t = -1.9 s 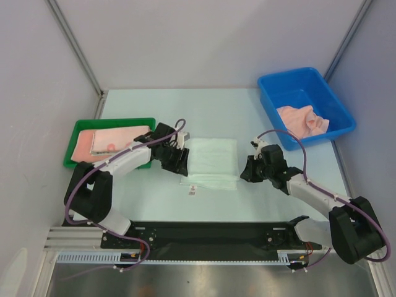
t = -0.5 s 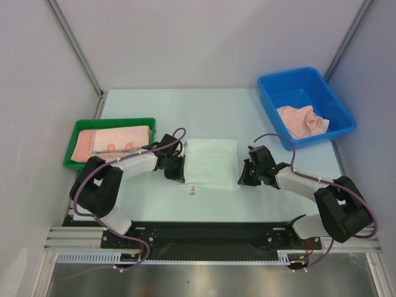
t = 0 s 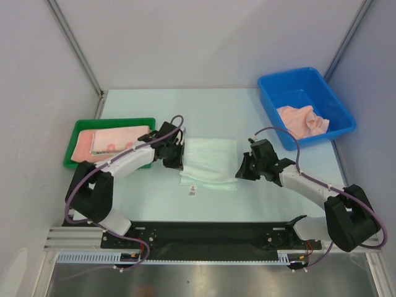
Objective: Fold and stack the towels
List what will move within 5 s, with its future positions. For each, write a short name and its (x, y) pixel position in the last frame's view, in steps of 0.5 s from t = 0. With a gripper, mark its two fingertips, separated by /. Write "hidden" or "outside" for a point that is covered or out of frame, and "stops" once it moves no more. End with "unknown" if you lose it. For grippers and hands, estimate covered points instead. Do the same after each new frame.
robot's left gripper: (182, 169)/(182, 169) (178, 183)/(178, 183) (179, 183)/(179, 183) (179, 183)/(179, 183) (180, 181)/(180, 181) (183, 184)/(183, 184) (184, 186)/(184, 186) (184, 186)/(184, 186) (181, 185)/(181, 185) (181, 179)/(181, 179) (177, 183)/(179, 183)
robot's right gripper: (236, 176)/(236, 176) (236, 189)/(236, 189) (235, 183)/(239, 184) (232, 187)/(236, 188) (235, 186)/(235, 186) (236, 185)/(236, 185) (235, 187)/(237, 187) (237, 186)/(237, 186) (238, 185)/(238, 185) (238, 188)/(238, 188) (235, 189)/(240, 189)

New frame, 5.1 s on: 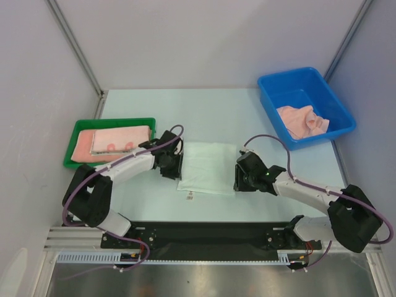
robot's left gripper: (176, 178)/(181, 179) (182, 138)/(190, 141) (188, 145)/(193, 147) (186, 138)/(192, 141) (184, 128)/(191, 133) (188, 133)/(190, 135) (188, 136)/(189, 137) (184, 133)/(188, 136) (188, 133)/(189, 134) (188, 139)/(190, 141) (186, 134)/(190, 138)
robot's right gripper: (235, 187)/(241, 187) (230, 141)/(236, 139) (232, 149)/(233, 148) (233, 147)/(235, 146) (232, 141)/(236, 138) (234, 144)/(238, 141) (234, 143)/(238, 141) (235, 143)/(235, 143) stops

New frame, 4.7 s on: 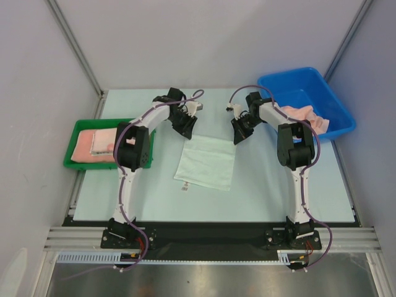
robot's left gripper: (187, 135)/(191, 139) (186, 131)/(191, 135) (188, 135)/(192, 138) (190, 136)/(190, 136) (187, 128)/(187, 128) (181, 148)/(181, 148) (179, 164)/(179, 164) (178, 170)/(180, 171) (184, 153)/(190, 155) (177, 169)/(184, 170) (184, 154)/(192, 155)
robot's right gripper: (235, 143)/(235, 143) (235, 143)/(235, 143) (235, 143)/(235, 143) (236, 140)/(236, 140) (237, 134)/(237, 134) (232, 159)/(232, 159) (232, 169)/(232, 169) (232, 176)/(233, 176) (226, 169)/(228, 168) (224, 178)/(227, 178) (227, 161)/(229, 161)

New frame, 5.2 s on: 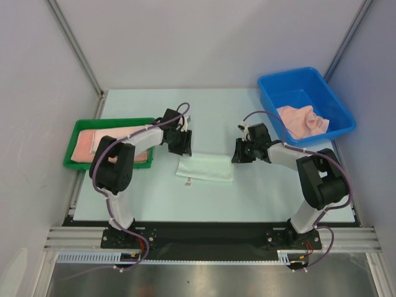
pale mint towel: (205, 167) (205, 167) (206, 167) (208, 167) (185, 155) (155, 140) (131, 130) (123, 134) stops
robot's left gripper: (183, 154)/(191, 155) (173, 155)/(185, 157) (178, 166)/(188, 167) (186, 167)/(186, 167) (162, 142)/(162, 142) (127, 130)/(127, 130) (107, 126)/(107, 126) (97, 134)/(99, 134) (91, 133)/(110, 129) (146, 113)/(168, 116) (167, 117)/(184, 120)
robot's right gripper: (232, 161)/(234, 161) (225, 165)/(228, 164) (229, 179)/(231, 179) (226, 171)/(233, 170) (222, 163)/(238, 160) (224, 162)/(240, 160) (223, 159)/(239, 157) (221, 158)/(237, 156) (220, 143)/(237, 142) (280, 89)/(300, 97) (293, 114)/(308, 122)

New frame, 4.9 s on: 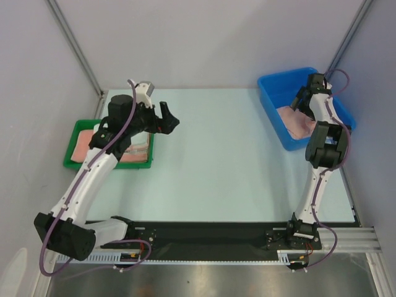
pink towel with dark motif: (303, 121) (277, 134) (251, 147) (236, 163) (238, 178) (236, 178) (230, 177) (228, 175) (227, 172) (226, 172) (224, 146)
robot's left gripper: (160, 118)/(178, 121) (170, 115)/(186, 120) (169, 115)/(184, 120) (163, 137)/(179, 139) (197, 147)/(211, 149) (217, 164)/(219, 164) (189, 173)/(195, 173) (194, 139)/(208, 140) (198, 158)/(210, 161) (203, 157)/(214, 159) (211, 141)/(211, 141)
robot's right gripper: (296, 110)/(313, 119) (300, 108)/(300, 108) (269, 72)/(269, 72) (228, 173)/(238, 172) (251, 165)/(261, 167) (261, 175)/(268, 178) (252, 167)/(252, 167) (250, 149)/(250, 149) (257, 151)/(257, 151) (257, 154)/(257, 154) (252, 141)/(252, 141)

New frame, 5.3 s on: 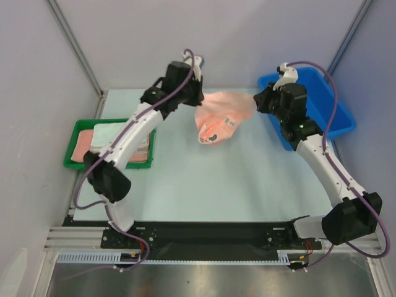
pink towel with dark motif: (222, 115) (220, 130) (228, 163) (216, 153) (213, 152) (211, 154) (211, 160) (212, 164) stops
robot's left gripper: (203, 99)/(203, 99) (190, 106)/(190, 106) (194, 110)/(194, 110) (193, 95)/(193, 95) (192, 93)/(192, 93) (189, 124)/(189, 124) (192, 158)/(192, 158) (182, 169)/(190, 170) (182, 175)/(190, 174) (181, 181)/(188, 181) (184, 180)/(186, 180)
robot's right gripper: (255, 97)/(255, 97) (276, 103)/(276, 103) (281, 109)/(281, 109) (249, 95)/(249, 95) (240, 95)/(240, 95) (241, 116)/(241, 116) (239, 152)/(239, 152) (240, 174)/(240, 174) (238, 178)/(241, 177) (240, 179)/(245, 181) (237, 181)/(242, 183)

